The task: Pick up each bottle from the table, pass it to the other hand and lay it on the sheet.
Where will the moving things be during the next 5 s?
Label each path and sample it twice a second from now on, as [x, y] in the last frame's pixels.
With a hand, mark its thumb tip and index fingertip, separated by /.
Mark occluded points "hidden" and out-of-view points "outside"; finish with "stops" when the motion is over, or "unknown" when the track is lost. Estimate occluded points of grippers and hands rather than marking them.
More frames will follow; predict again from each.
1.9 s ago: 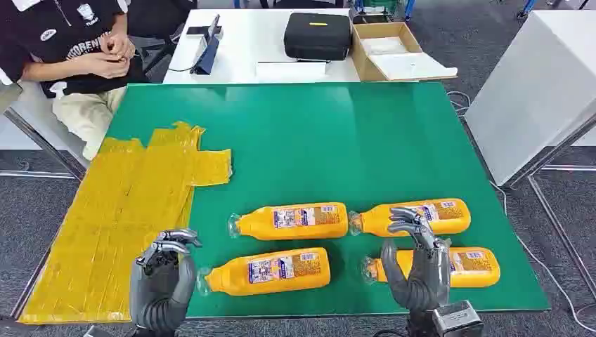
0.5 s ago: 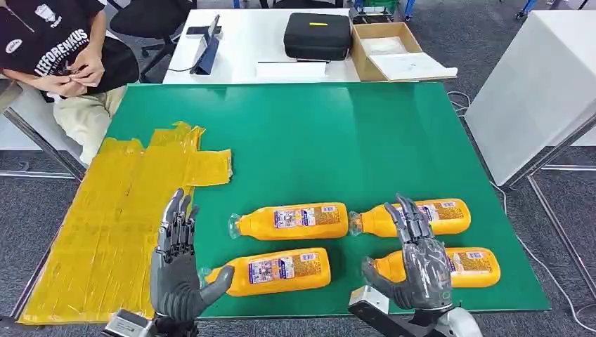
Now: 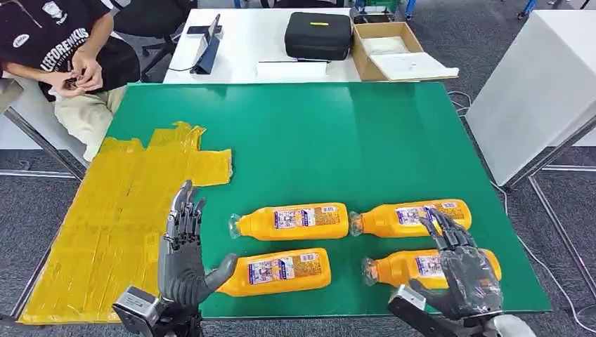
orange detergent bottle: [434, 268] [434, 268] [434, 268] [434, 268] [431, 269] [426, 276] [423, 278] [412, 272] [396, 263] [388, 237] [379, 212]
left robot hand: [234, 256]/[204, 200] [236, 250]/[207, 199] [234, 248]/[206, 199] [235, 247]/[209, 198] [237, 244]/[210, 197] [237, 242]/[211, 196] [236, 243]/[211, 198] [234, 243]/[209, 200] [232, 243]/[206, 202] [237, 243]/[210, 201] [255, 241]/[231, 195]
right robot hand: [412, 282]/[421, 218] [451, 288]/[460, 221] [455, 287]/[461, 224] [456, 288]/[460, 230] [450, 292]/[450, 241] [444, 298]/[440, 248] [443, 300]/[437, 253] [433, 294]/[427, 251] [418, 286]/[412, 243] [404, 268]/[408, 219] [371, 238]/[402, 201]
human hand on the left: [74, 74]/[83, 88] [74, 81]/[79, 90] [79, 78]/[84, 88] [82, 77]/[87, 87] [83, 79]/[88, 88] [87, 84]/[91, 91] [90, 85]/[94, 93] [87, 83]/[95, 93] [81, 79]/[96, 91] [74, 68]/[98, 83] [71, 71]/[90, 83]
human hand on the right: [75, 72]/[77, 84] [88, 71]/[88, 77] [92, 73]/[94, 81] [95, 77]/[99, 85] [96, 82]/[103, 89] [100, 85]/[107, 92] [105, 86]/[111, 93] [101, 82]/[107, 90] [91, 77]/[97, 86] [79, 71]/[86, 78] [76, 69]/[84, 76]

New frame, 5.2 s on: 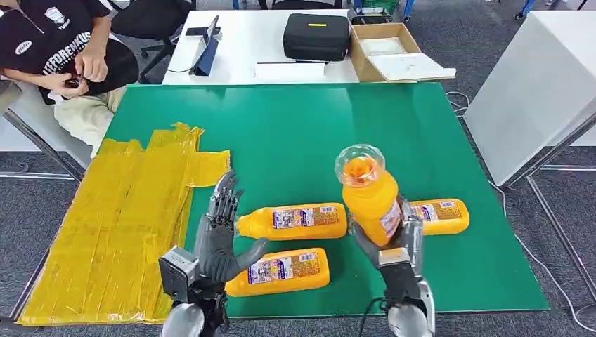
orange detergent bottle: [375, 203] [339, 204] [304, 204] [275, 209] [263, 214] [260, 214] [257, 212] [256, 213] [239, 212] [190, 209] [132, 210]
left robot hand: [265, 240]/[242, 191] [277, 236]/[251, 189] [289, 232]/[260, 187] [291, 226]/[265, 182] [283, 222]/[263, 178] [281, 220]/[264, 181] [278, 215]/[268, 187] [278, 216]/[268, 188] [259, 213]/[247, 185] [217, 205]/[200, 182] [166, 213]/[152, 182]
right robot hand: [353, 223]/[399, 196] [323, 228]/[362, 195] [293, 232]/[325, 194] [273, 237]/[293, 193] [268, 241]/[278, 195] [265, 241]/[276, 195] [263, 240]/[273, 194] [263, 241]/[272, 195] [268, 243]/[295, 186] [291, 253]/[341, 189] [334, 260]/[400, 199]
human hand on the left: [72, 76]/[85, 86] [65, 70]/[78, 79] [59, 63]/[72, 73] [55, 58]/[68, 69] [57, 60]/[70, 71] [58, 69]/[71, 79] [54, 82]/[68, 89] [48, 73]/[61, 78] [49, 64]/[63, 74] stops
human hand on the right: [78, 70]/[86, 77] [77, 66]/[81, 74] [76, 63]/[77, 70] [75, 61]/[75, 68] [77, 64]/[77, 71] [77, 71]/[77, 78] [72, 81]/[72, 88] [71, 68]/[69, 74] [71, 63]/[69, 70] stops

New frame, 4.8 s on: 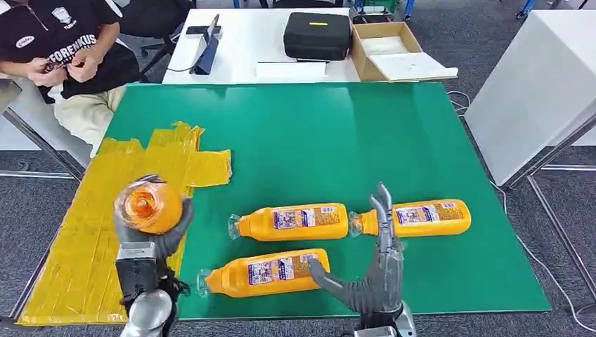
orange detergent bottle: [152, 207] [102, 214] [123, 224] [129, 223] [136, 222] [143, 221] [152, 199] [151, 204] [149, 207] [149, 205] [159, 155]
left robot hand: [188, 199]/[166, 182] [133, 233]/[130, 183] [149, 242]/[155, 195] [154, 242]/[149, 196] [158, 242]/[144, 197] [163, 242]/[139, 198] [167, 244]/[133, 208] [174, 242]/[128, 234] [174, 225]/[137, 201] [182, 213]/[145, 188] [183, 210]/[147, 186]
right robot hand: [312, 262]/[372, 195] [366, 258]/[443, 205] [375, 259]/[454, 206] [373, 257]/[451, 204] [372, 254]/[448, 202] [370, 252]/[444, 200] [371, 244]/[438, 192] [381, 222]/[426, 172] [423, 233]/[431, 175] [436, 226]/[438, 175] [421, 225]/[420, 179]
human hand on the left: [50, 62]/[65, 72] [54, 59]/[67, 69] [55, 58]/[68, 70] [58, 69]/[70, 79] [62, 80]/[71, 89] [65, 91]/[73, 99] [60, 98]/[71, 104] [60, 99]/[71, 103] [50, 102]/[61, 107] stops
human hand on the right: [72, 63]/[69, 71] [73, 63]/[71, 72] [74, 62]/[74, 71] [77, 71]/[76, 79] [80, 80]/[79, 88] [83, 89]/[82, 97] [78, 95]/[78, 102] [77, 95]/[76, 102] [79, 92]/[80, 101] [80, 126]/[89, 135] [98, 107]/[109, 115]

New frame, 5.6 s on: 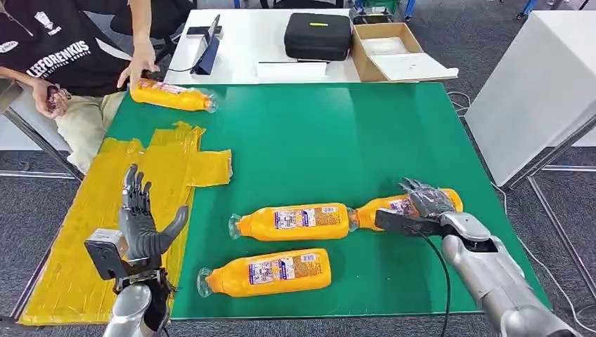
orange detergent bottle: [408, 210] [411, 208] [410, 202] [405, 173] [393, 171] [344, 179] [299, 187] [276, 192] [259, 184] [237, 187] [231, 188]
left robot hand: [184, 207]/[149, 182] [183, 208]/[148, 186] [182, 213]/[148, 192] [176, 221]/[142, 202] [186, 217]/[153, 195] [216, 212]/[187, 183] [243, 208]/[218, 172] [257, 206]/[234, 168] [265, 208]/[245, 162] [263, 204]/[246, 155] [259, 202]/[240, 156]
right robot hand: [404, 222]/[399, 183] [410, 221]/[404, 190] [408, 216]/[405, 184] [396, 192]/[409, 155] [374, 187]/[410, 154] [325, 197]/[364, 167] [282, 207]/[321, 178] [265, 214]/[292, 176] [254, 209]/[271, 162] [236, 213]/[248, 164] [231, 213]/[242, 165]
human hand on the left: [49, 105]/[57, 113] [45, 95]/[56, 101] [28, 62]/[43, 71] [32, 58]/[47, 71] [41, 61]/[53, 74] [44, 60]/[56, 72] [47, 59]/[58, 70] stops
human hand on the right: [119, 86]/[133, 90] [77, 69]/[79, 78] [56, 59]/[55, 67] [56, 60]/[57, 66] [64, 64]/[65, 71] [66, 64]/[68, 71] [68, 64]/[71, 72] stops

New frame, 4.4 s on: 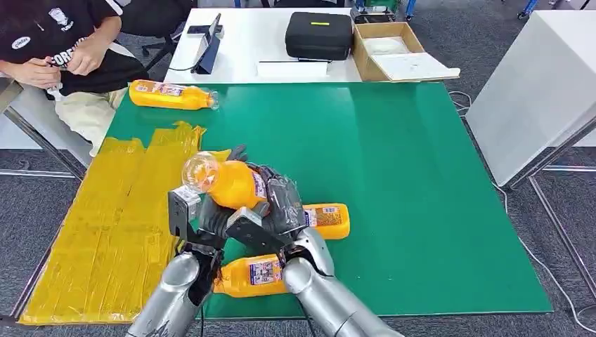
orange detergent bottle: [238, 187] [233, 188] [227, 188] [223, 189] [220, 188] [215, 186] [209, 185] [189, 191] [141, 194] [111, 191] [108, 197]
left robot hand: [264, 204]/[247, 155] [260, 203]/[241, 156] [256, 201]/[240, 159] [252, 199]/[243, 164] [250, 196]/[240, 163] [242, 193]/[231, 162] [231, 191]/[220, 160] [215, 193]/[197, 165] [173, 189]/[139, 166] [134, 216]/[120, 166] [136, 219]/[130, 173]
right robot hand: [237, 213]/[250, 164] [232, 213]/[243, 164] [228, 214]/[237, 165] [225, 215]/[237, 166] [225, 216]/[242, 165] [228, 217]/[249, 162] [235, 220]/[258, 158] [275, 225]/[316, 165] [307, 234]/[365, 175] [321, 246]/[387, 190] [325, 252]/[390, 196]

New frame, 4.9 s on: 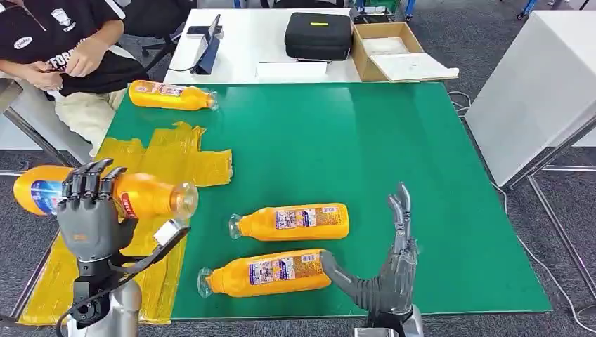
orange detergent bottle: [102, 194] [131, 212] [140, 211] [149, 209] [151, 213] [152, 215] [152, 216] [152, 220] [155, 216] [153, 215] [173, 176]
left robot hand: [130, 216]/[125, 169] [156, 229]/[149, 188] [160, 230]/[151, 188] [164, 232]/[152, 189] [165, 232]/[152, 188] [172, 231]/[158, 188] [178, 231]/[142, 188] [178, 235]/[105, 191] [212, 235]/[147, 179] [231, 228]/[173, 172] [234, 223]/[178, 167]
right robot hand: [324, 252]/[390, 196] [327, 252]/[390, 194] [322, 248]/[384, 188] [317, 243]/[377, 183] [316, 241]/[376, 181] [319, 242]/[379, 182] [331, 247]/[390, 192] [346, 250]/[402, 200] [349, 226]/[370, 171] [338, 228]/[344, 173] [332, 225]/[337, 174]
human hand on the left: [49, 67]/[60, 77] [45, 72]/[57, 82] [44, 73]/[57, 83] [44, 73]/[57, 84] [43, 74]/[57, 84] [42, 69]/[56, 79] [41, 66]/[54, 75] [35, 70]/[50, 79] [35, 70]/[50, 81] [38, 67]/[53, 77] [41, 66]/[56, 75]
human hand on the right: [67, 68]/[71, 75] [65, 65]/[67, 75] [65, 66]/[67, 77] [64, 66]/[68, 78] [62, 65]/[66, 76] [60, 66]/[62, 75] [57, 71]/[59, 78] [58, 88]/[63, 95] [86, 168]/[124, 173] [96, 192]/[131, 198] [118, 174]/[147, 172]

